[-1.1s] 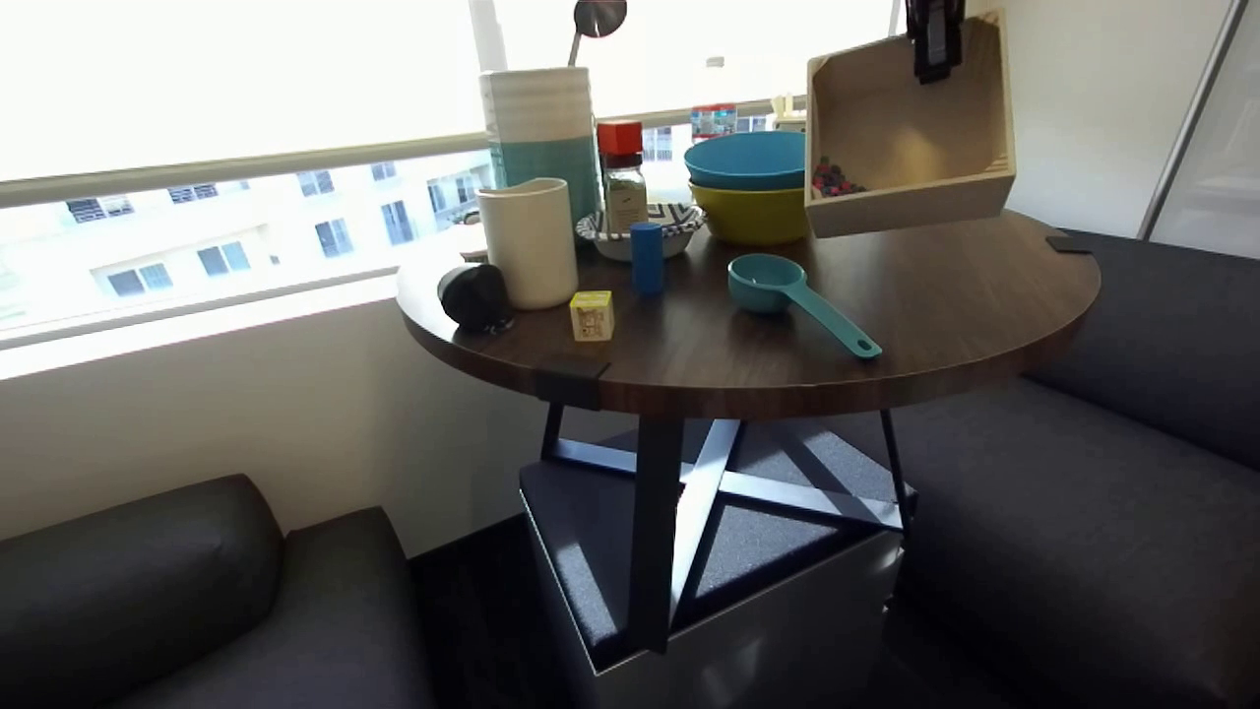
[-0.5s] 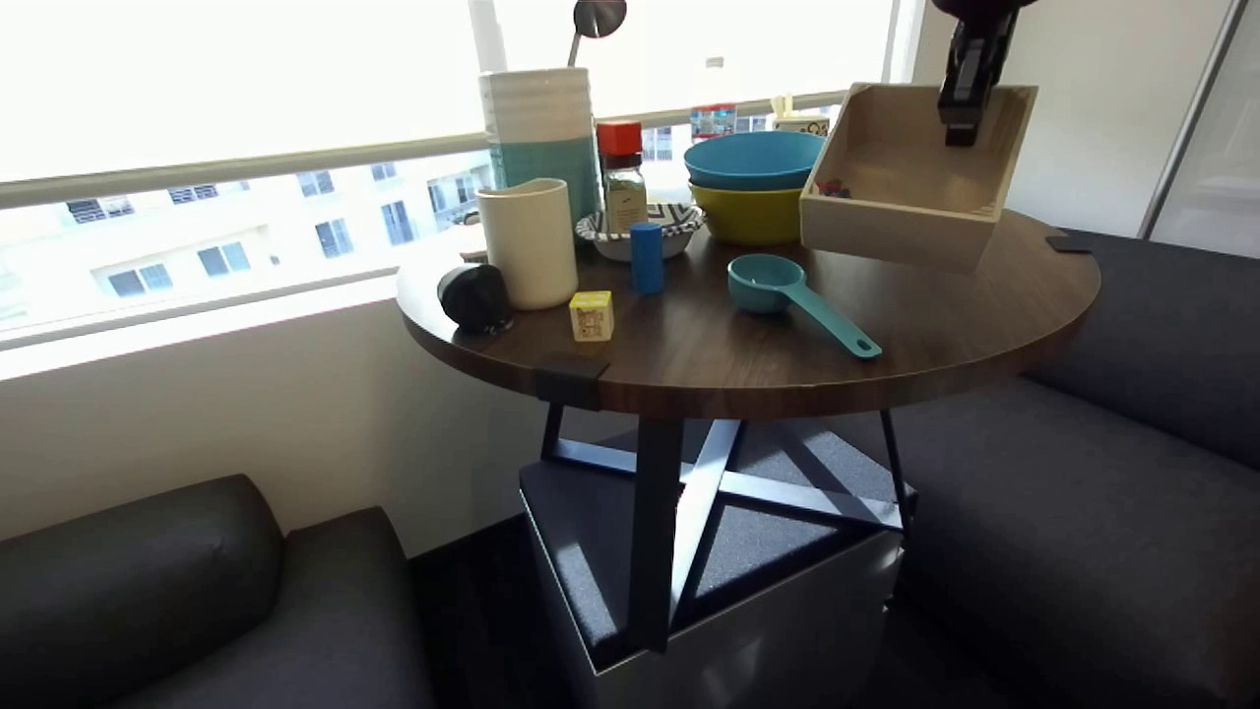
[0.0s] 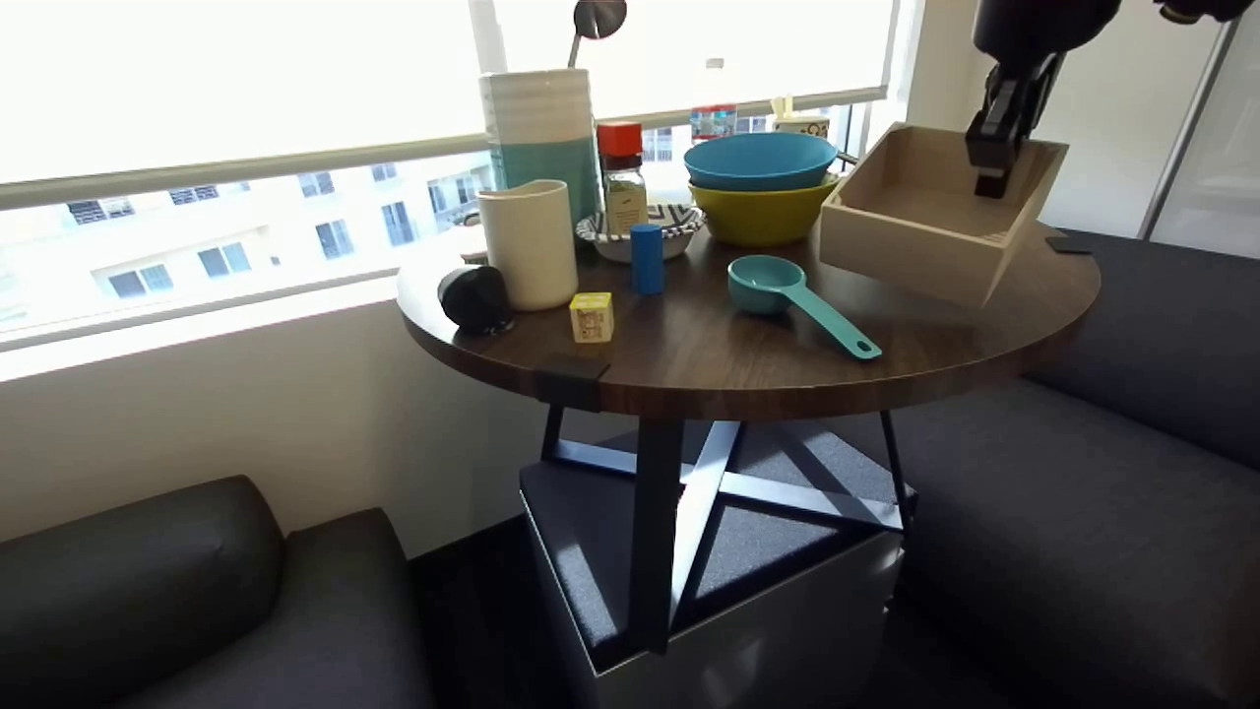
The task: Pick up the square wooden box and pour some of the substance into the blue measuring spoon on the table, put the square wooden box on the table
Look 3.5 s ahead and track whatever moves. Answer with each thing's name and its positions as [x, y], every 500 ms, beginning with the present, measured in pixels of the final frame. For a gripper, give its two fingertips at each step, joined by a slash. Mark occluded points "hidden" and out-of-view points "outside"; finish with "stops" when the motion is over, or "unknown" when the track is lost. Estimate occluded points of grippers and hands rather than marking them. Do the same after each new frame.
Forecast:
square wooden box: [941, 211] [962, 237] [973, 249] [975, 261] stops
gripper: [992, 190]/[990, 193] [1016, 223]/[1013, 226] [1033, 239]/[1031, 242] [1033, 246]/[1029, 249] [1038, 227]/[1014, 252] [1030, 102]/[988, 148] [1016, 44]/[975, 69] [1015, 42]/[975, 64]

